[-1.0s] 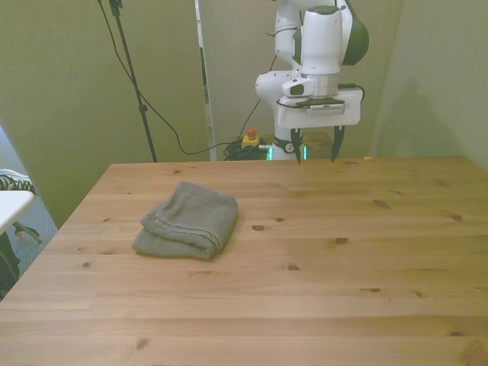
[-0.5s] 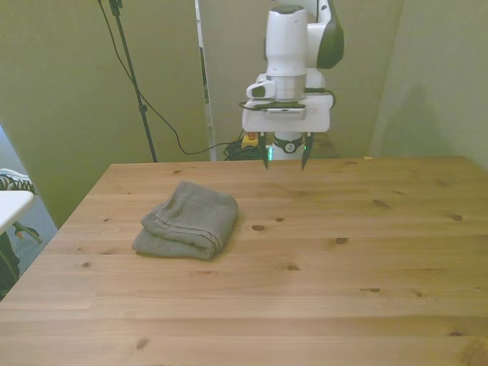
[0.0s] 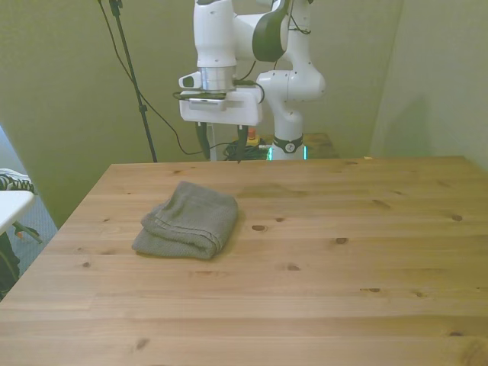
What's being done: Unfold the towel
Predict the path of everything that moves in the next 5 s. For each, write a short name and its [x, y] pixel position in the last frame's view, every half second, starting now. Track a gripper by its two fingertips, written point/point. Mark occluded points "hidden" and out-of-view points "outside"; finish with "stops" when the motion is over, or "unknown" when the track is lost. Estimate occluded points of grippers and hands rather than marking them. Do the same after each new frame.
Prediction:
grey towel: [189, 223] [189, 223] [189, 223] [189, 223] [189, 223] [189, 225] [191, 224] [195, 221] [207, 221] [222, 225] [232, 225]
gripper: [209, 156]/[237, 159] [176, 170]/[198, 169] [170, 190]/[191, 187] [177, 195]/[199, 189] [176, 192]/[191, 188] [183, 195]/[189, 194] [182, 191]/[183, 191] [206, 172]/[206, 172] [254, 168]/[254, 168] [291, 178]/[291, 178] [295, 180]/[295, 180]

